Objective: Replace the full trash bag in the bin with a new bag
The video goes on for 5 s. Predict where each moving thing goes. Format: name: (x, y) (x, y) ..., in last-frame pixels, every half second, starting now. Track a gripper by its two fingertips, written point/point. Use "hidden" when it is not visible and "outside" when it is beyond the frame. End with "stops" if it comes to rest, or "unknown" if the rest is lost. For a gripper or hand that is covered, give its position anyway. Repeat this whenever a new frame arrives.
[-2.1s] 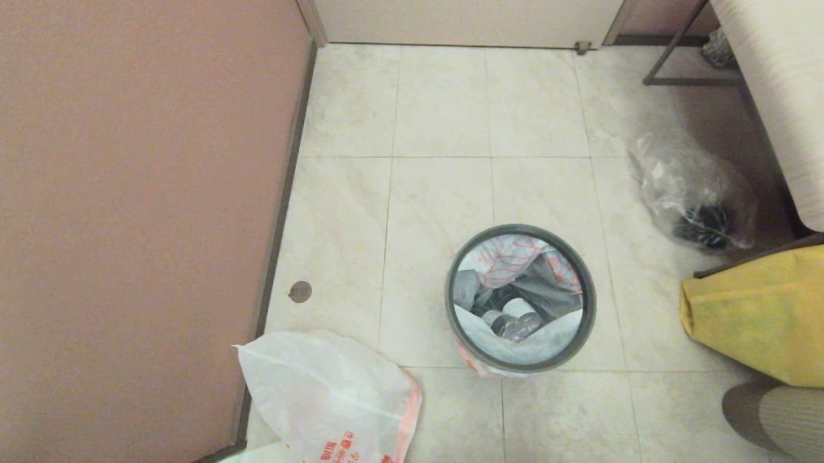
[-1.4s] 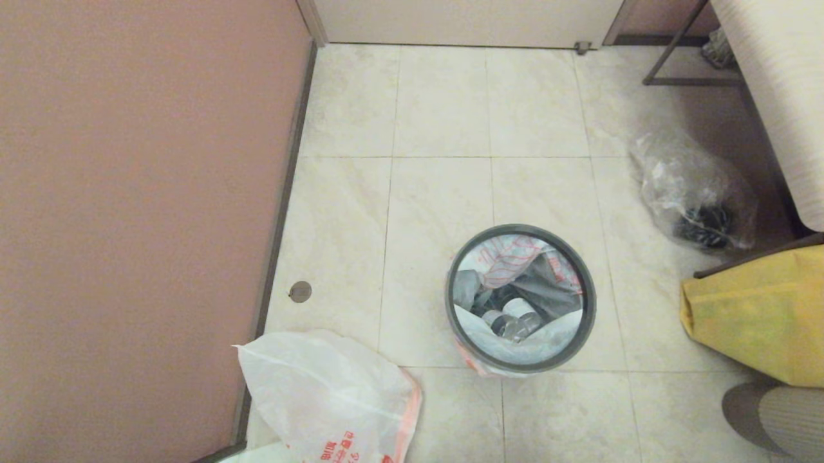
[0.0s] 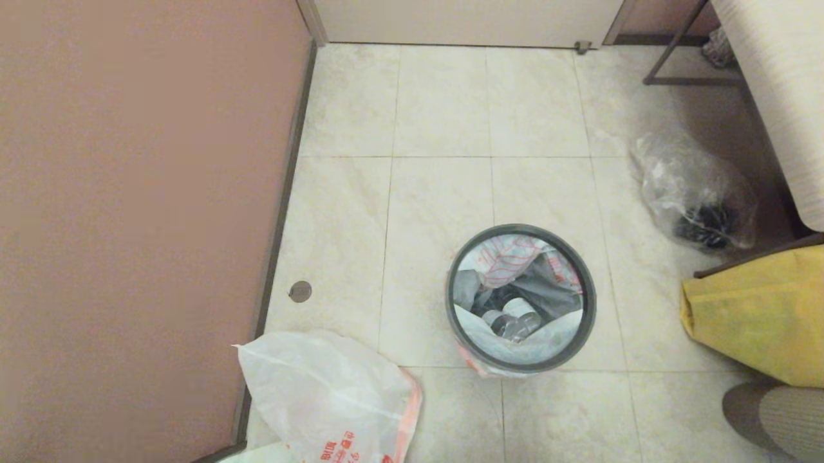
gray plastic bin ring: (520, 298) (520, 298) (520, 298) (520, 298) (520, 298) (520, 298) (519, 295) (518, 290) (518, 286) (603, 297) (704, 336)
robot's right gripper: outside (781, 287)/(782, 287) (681, 278)/(682, 278) (638, 278)/(639, 278) (601, 279)/(625, 273) (566, 281)/(611, 269) (574, 278)/(598, 271) (582, 260)/(583, 260) (591, 257)/(593, 256) (676, 264)/(678, 263) outside

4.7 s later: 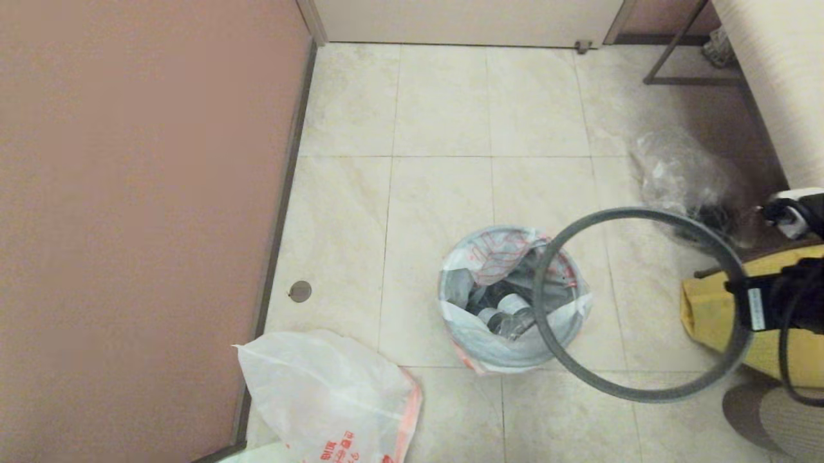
gray plastic bin ring: (642, 304) (735, 352) (697, 367) (649, 380) (601, 394) (627, 407) (637, 417) (624, 422) stops
robot's right gripper: (735, 281)/(737, 281) outside (812, 377)/(814, 377) (697, 370)/(698, 370) (661, 385)/(662, 385) (683, 395)/(684, 395) (713, 413)/(734, 412) (726, 418)/(779, 416) (714, 379)/(715, 379) (640, 316)/(641, 316) (595, 286)/(619, 289)

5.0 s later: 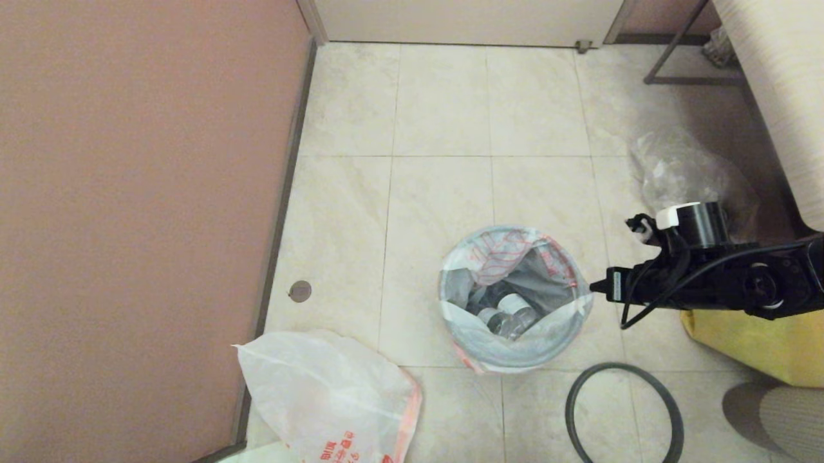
robot's right gripper: (595, 286)/(619, 289) (591, 290)/(628, 295) (581, 296)/(622, 300) (563, 295)/(604, 297) (565, 291)/(611, 290) (583, 285)/(635, 288) (587, 285)/(615, 288) (591, 283)/(592, 283) (583, 283)/(583, 283) (600, 288)/(601, 289) (599, 275)/(599, 275)

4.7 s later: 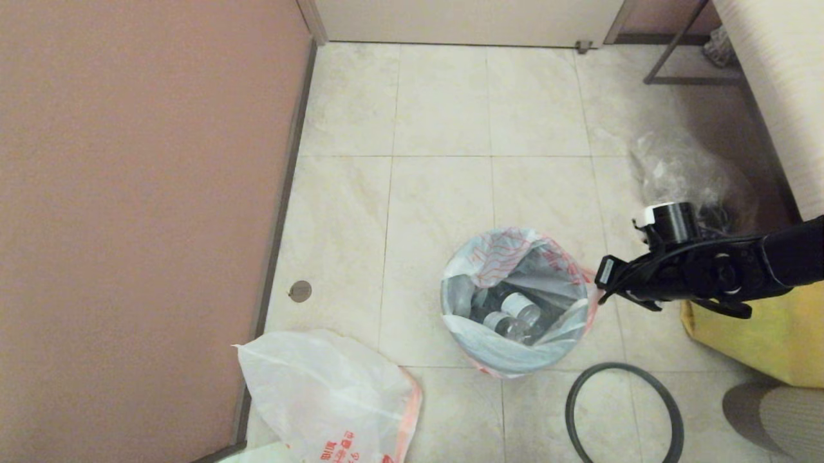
robot's right gripper: (603, 284)/(604, 284) (595, 270)/(595, 271) (584, 263)/(585, 264) (564, 265)/(565, 266) (558, 244)/(559, 245) (588, 249)/(589, 250) (575, 268)/(609, 279) (544, 261)/(593, 256) (561, 243)/(596, 234) (575, 243)/(576, 243) (552, 246)/(553, 246)

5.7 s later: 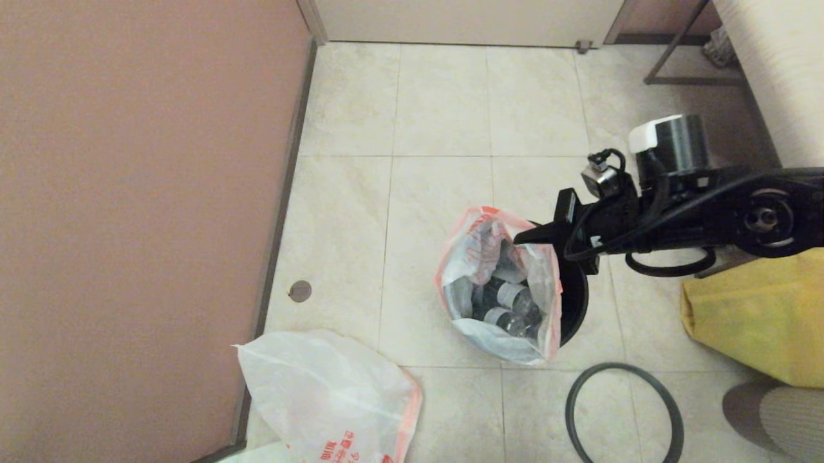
white trash bag containing bottles: (500, 286) (556, 212) (612, 139) (623, 164) (635, 189) (637, 210) (606, 214) (575, 218) (556, 220) stops
robot's right gripper: (517, 238)/(518, 239) (566, 129)/(567, 130) outside outside (808, 76)/(808, 78) (758, 185)/(766, 195) (783, 157)/(811, 194) (760, 157)/(787, 204) (726, 284)/(728, 285) outside outside

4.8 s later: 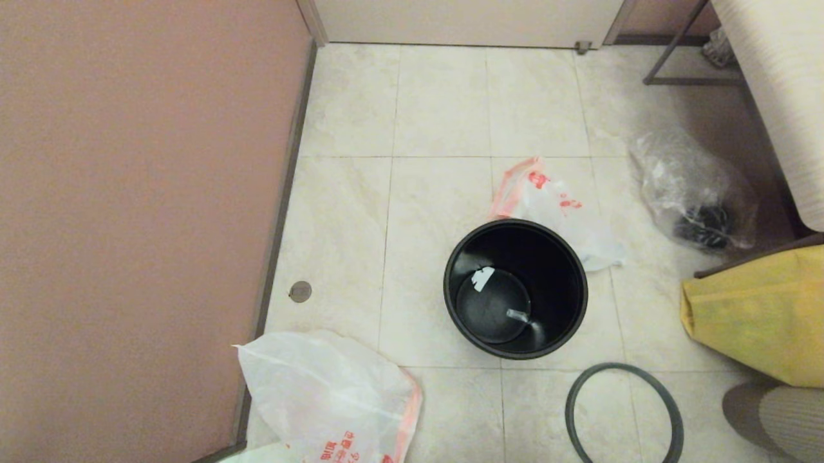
robot's left gripper: outside outside outside outside outside outside outside (28, 431)/(30, 432) (175, 323)/(176, 324) (294, 360)/(295, 360) (322, 361)/(339, 366)

